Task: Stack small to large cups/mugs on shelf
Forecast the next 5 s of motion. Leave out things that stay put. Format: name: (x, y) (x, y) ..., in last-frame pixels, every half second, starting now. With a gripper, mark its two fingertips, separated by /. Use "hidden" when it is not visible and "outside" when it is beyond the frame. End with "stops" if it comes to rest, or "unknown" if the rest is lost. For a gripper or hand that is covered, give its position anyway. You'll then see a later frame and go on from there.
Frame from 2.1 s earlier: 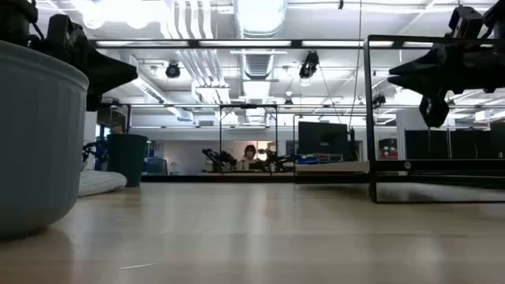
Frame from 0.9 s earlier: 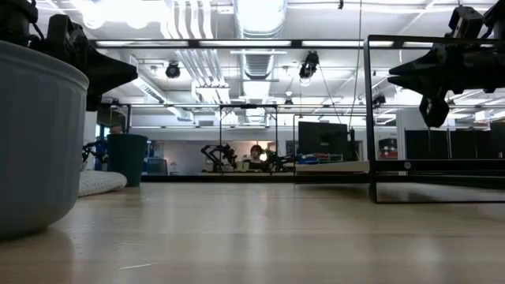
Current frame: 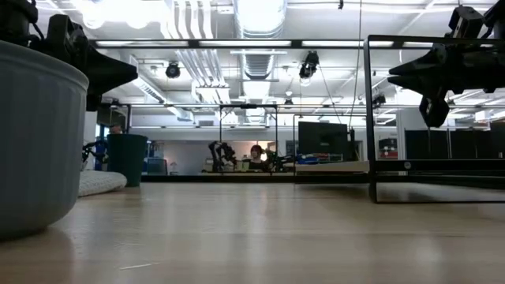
robot's left gripper: (137, 83)/(137, 79) (138, 83)/(137, 79) (141, 49)/(140, 42) outside outside (136, 4)/outside outside (75, 25)/(71, 10) (57, 35)/(55, 21) (7, 44)/(3, 30) (30, 76)/(28, 66)
robot's right gripper: (391, 73)/(390, 78) (390, 73)/(389, 78) (390, 57)/(389, 63) (389, 0)/(387, 6) outside outside outside stops

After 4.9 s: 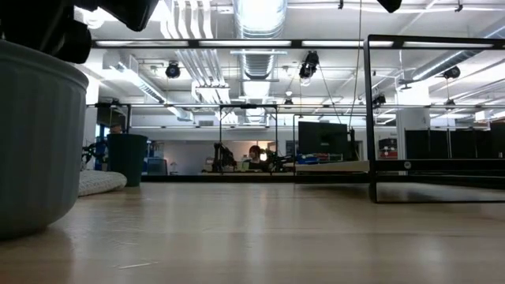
gray ribbed mug: (28, 138) (28, 138) (28, 133) (27, 132) (26, 131) (26, 130) (26, 130) (25, 130) (28, 111) (126, 81) (207, 73)
robot's left gripper: (24, 72)/(21, 61) (33, 80)/(29, 71) (18, 93)/(13, 85) (8, 80)/(2, 70) outside outside outside outside (2, 99)/(1, 99) (136, 83)/(136, 82) (232, 58)/(232, 58)

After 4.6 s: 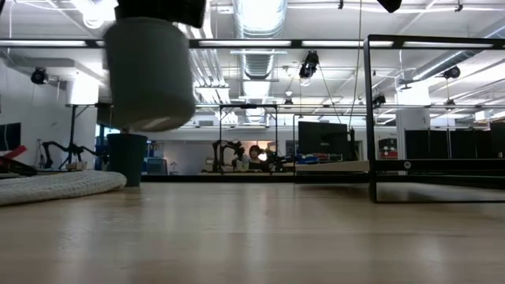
gray ribbed mug: (150, 75) (221, 72) (287, 73) (325, 92) (330, 118) (331, 117) (331, 116) (329, 116) (327, 117) (326, 115) (325, 109)
robot's left gripper: (159, 77)/(159, 77) (240, 57)/(240, 57) (288, 64)/(288, 64) (317, 90)/(317, 90) (319, 110)/(319, 110) (321, 108)/(321, 108) (321, 108)/(321, 108) (319, 108)/(319, 108) (317, 108)/(317, 108) (317, 107)/(317, 107) (315, 95)/(315, 95)
robot's right gripper: outside (353, 5)/(354, 8) (368, 25)/(370, 27) (384, 31)/(387, 33) (386, 43)/(389, 44) (378, 56)/(381, 58) (383, 82)/(385, 83) (378, 90)/(381, 91) (375, 81)/(377, 83) (374, 80)/(376, 81) (375, 78)/(377, 78)

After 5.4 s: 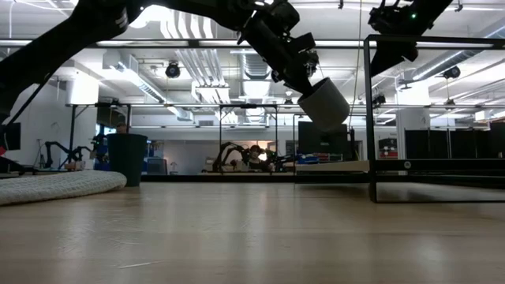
gray ribbed mug: (324, 105) (324, 105) (323, 106) (322, 106) (322, 106) (323, 103) (328, 96) (334, 86) stops
robot's left gripper: (314, 96)/(314, 96) (314, 96)/(314, 96) (313, 96)/(313, 96) (313, 97)/(313, 97) (312, 98)/(312, 98) (317, 95)/(317, 95) (321, 87)/(321, 87) (330, 76)/(330, 76) (333, 72)/(333, 72) (333, 72)/(333, 72) (331, 77)/(330, 77)
robot's right gripper: (366, 75)/(367, 75) (363, 72)/(364, 73) (361, 70)/(367, 75) (360, 70)/(368, 76) (357, 68)/(366, 75) (355, 70)/(366, 78) (353, 70)/(353, 74) (350, 62)/(346, 70) (348, 65)/(345, 72) (347, 68)/(347, 70) (347, 69)/(346, 70)

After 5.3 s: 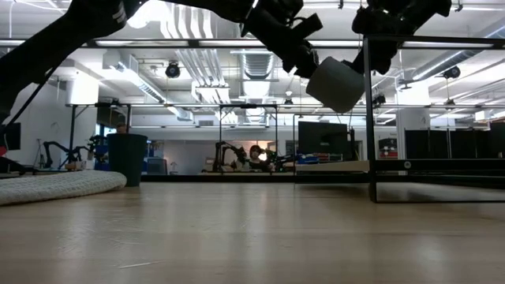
gray ribbed mug: (336, 84) (362, 55) (361, 51) (349, 76) (342, 99) (339, 117) (336, 134) (342, 136) stops
robot's left gripper: (325, 81)/(325, 83) (320, 83)/(321, 85) (317, 66)/(318, 68) stops
robot's right gripper: (348, 73)/(348, 74) (356, 75)/(356, 76) (353, 72)/(353, 72) (347, 96)/(348, 96) (345, 121)/(345, 121) (345, 137)/(345, 137) (350, 142)/(350, 142) (360, 149)/(360, 149) stops

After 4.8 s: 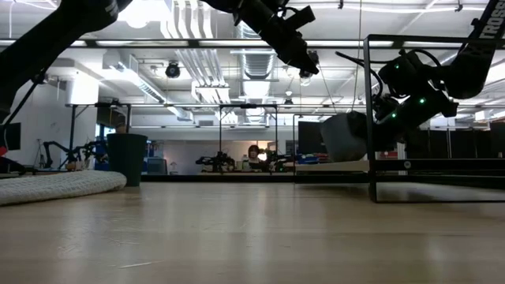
robot's left gripper: (317, 70)/(318, 71) (317, 70)/(318, 72) (316, 71)/(317, 73) (314, 72)/(315, 74) (314, 72)/(315, 74) (314, 73)/(315, 75) (313, 73)/(314, 75) (312, 74)/(313, 76) (311, 74)/(312, 76) (311, 74)/(313, 76) (299, 82)/(300, 83)
robot's right gripper: (358, 151)/(358, 151) (358, 151)/(358, 151) (354, 144)/(354, 144) (354, 143)/(354, 143) (352, 141)/(354, 142) (354, 146)/(356, 146) (355, 147)/(357, 147) (361, 144)/(364, 144) (367, 144)/(369, 145) (366, 145)/(368, 145) (360, 112)/(361, 115)

